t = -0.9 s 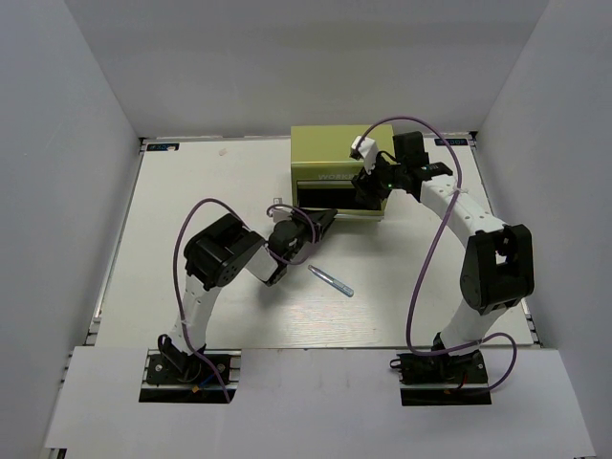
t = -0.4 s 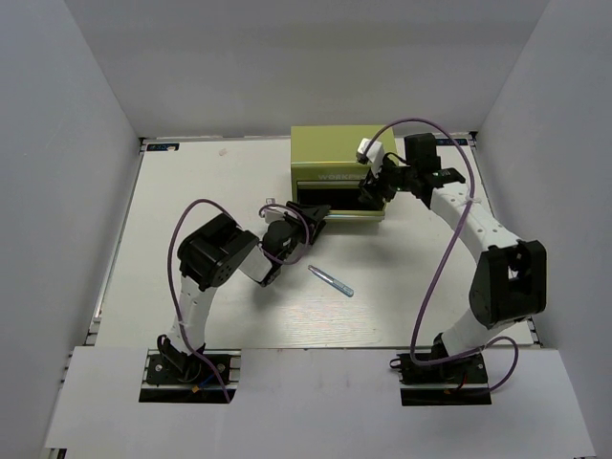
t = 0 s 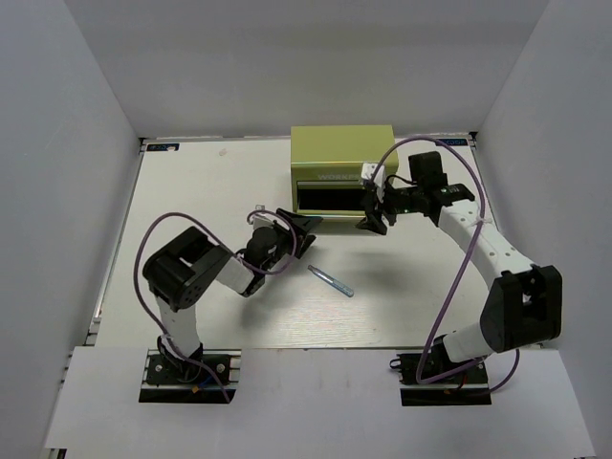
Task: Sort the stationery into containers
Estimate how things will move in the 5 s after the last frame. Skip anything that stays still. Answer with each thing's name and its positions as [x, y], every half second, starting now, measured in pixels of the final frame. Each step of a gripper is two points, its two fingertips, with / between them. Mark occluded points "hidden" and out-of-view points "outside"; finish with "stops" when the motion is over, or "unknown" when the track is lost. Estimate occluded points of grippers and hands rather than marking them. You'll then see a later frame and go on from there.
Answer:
green toolbox drawer: [340, 202] [340, 202] [340, 202] [340, 202] [340, 202] [340, 202] [340, 202] [340, 202] [340, 196] [341, 186] [341, 181]
robot's left gripper: [314, 234]/[321, 217] [283, 244]/[300, 224] [239, 268]/[258, 246] [233, 274]/[252, 250] [234, 275]/[252, 252] [234, 276]/[252, 254] [236, 275]/[254, 252] [236, 276]/[255, 253] [238, 274]/[256, 251] [240, 272]/[259, 250] [249, 257]/[270, 241]
robot's right gripper: [356, 225]/[360, 204] [336, 272]/[339, 251] [329, 284]/[337, 263] [328, 283]/[331, 275] [330, 278]/[331, 273] [333, 215]/[335, 209] [339, 205]/[340, 196] [330, 208]/[330, 208] [332, 223]/[332, 223] [336, 201]/[336, 201] [327, 217]/[339, 191]

